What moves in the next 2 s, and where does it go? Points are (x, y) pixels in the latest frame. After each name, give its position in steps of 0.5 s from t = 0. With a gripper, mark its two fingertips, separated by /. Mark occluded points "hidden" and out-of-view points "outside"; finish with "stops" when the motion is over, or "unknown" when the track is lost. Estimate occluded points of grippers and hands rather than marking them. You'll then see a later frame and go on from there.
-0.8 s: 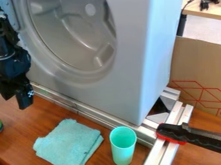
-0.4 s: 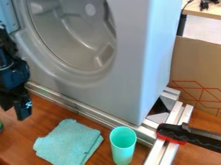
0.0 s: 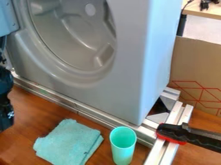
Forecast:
green can: hidden (2, 122) (8, 115) (24, 106) (32, 103)
black robot gripper: (2, 131)/(0, 121) outside (2, 133)/(0, 123) (19, 134)/(9, 124) (28, 128)/(14, 117)

